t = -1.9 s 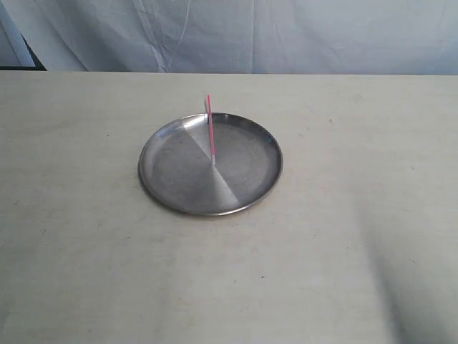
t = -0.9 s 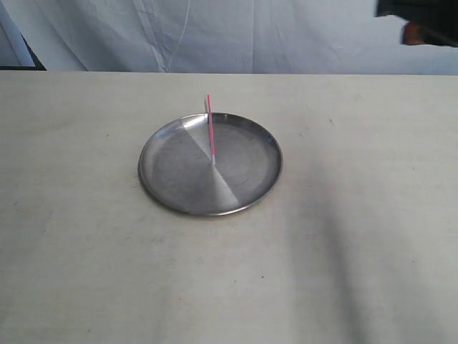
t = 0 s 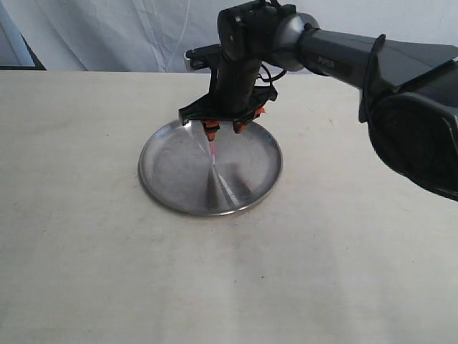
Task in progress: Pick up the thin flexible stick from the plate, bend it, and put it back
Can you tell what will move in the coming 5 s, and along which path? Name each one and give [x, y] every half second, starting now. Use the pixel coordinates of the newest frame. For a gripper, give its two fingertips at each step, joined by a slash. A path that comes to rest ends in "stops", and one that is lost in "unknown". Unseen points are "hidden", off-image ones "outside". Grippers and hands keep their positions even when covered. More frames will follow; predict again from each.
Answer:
thin pink flexible stick: [211, 129] [211, 129] [211, 129] [209, 122] [207, 111] [219, 107] [236, 105] [219, 152] [197, 166] [178, 167] [159, 168]
robot's left gripper: outside outside outside outside outside outside outside outside [108, 159]/[108, 159] [115, 146]/[115, 146] [106, 137]/[100, 109]
robot's right gripper: [209, 136]/[236, 127] [200, 152]/[226, 142] [204, 152]/[230, 143] [216, 154]/[218, 153] [217, 132]/[219, 131] [224, 138]/[226, 137] [252, 133]/[255, 132] [247, 189]/[250, 188] [172, 203]/[175, 202] [186, 195]/[189, 194] [179, 215]/[182, 214]

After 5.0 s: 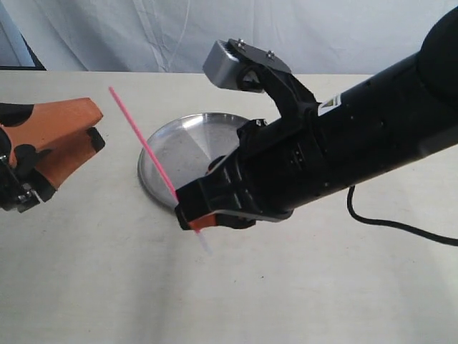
thin pink flexible stick: [159, 168] [128, 182] [111, 193] [116, 195] [142, 189] [191, 183] [241, 176] [259, 167] [253, 161] [258, 162] [271, 165]
robot's left gripper: [106, 137]/[100, 109] [105, 138]/[104, 120] [103, 116]/[102, 114] [112, 120]/[111, 119] [120, 132]/[121, 132] [163, 71]/[163, 70] [258, 147]/[259, 147] [277, 97]/[278, 98] [298, 65]/[299, 66] [271, 118]/[272, 120] [305, 59]/[307, 60]
robot's right gripper: [179, 215]/[182, 214] [143, 249]/[146, 247] [141, 243]/[146, 240] [127, 266]/[172, 239] [140, 258]/[142, 257] [197, 238]/[198, 237] [306, 197]/[307, 196] [201, 274]/[202, 273] [239, 255]/[240, 254] [295, 197]/[296, 196] [273, 243]/[274, 243]

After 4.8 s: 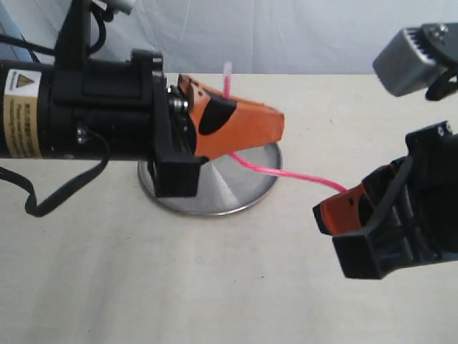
thin pink flexible stick: [276, 165] [264, 165] [252, 166] [247, 170] [247, 177] [247, 185] [247, 194] [242, 194] [230, 179] [214, 158] [234, 170]
robot's left gripper: [284, 130]/[285, 131] [269, 120]/[270, 121] [301, 94]/[302, 95] [280, 172]/[281, 173] [278, 90]/[279, 91] [279, 191]/[280, 192] [263, 98]/[264, 100] [274, 175]/[275, 177] [258, 114]/[259, 115] [287, 76]/[288, 77] [262, 151]/[263, 152]
robot's right gripper: [319, 213]/[320, 212] [270, 217]/[272, 217] [287, 253]/[288, 252] [290, 210]/[291, 209] [250, 261]/[251, 259] [308, 210]/[310, 209] [226, 258]/[227, 257] [295, 215]/[296, 214] [243, 251]/[245, 250] [227, 253]/[228, 252] [232, 193]/[234, 192]

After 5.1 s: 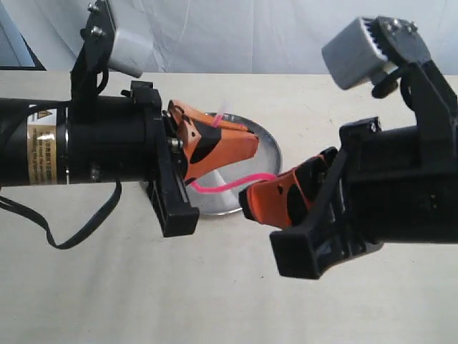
thin pink flexible stick: [240, 174] [223, 147] [232, 137] [243, 131] [212, 143] [211, 164] stops
robot's left gripper: [262, 147]/[263, 149] [251, 40]/[277, 81] outside/[230, 34] outside outside outside outside stops
robot's right gripper: [244, 199]/[245, 199] [231, 204]/[232, 203] [229, 198]/[230, 197] [258, 175]/[259, 175] [224, 172]/[225, 172] [218, 179]/[241, 170] [236, 88]/[237, 87] [264, 80]/[264, 80] [439, 142]/[440, 141] outside outside

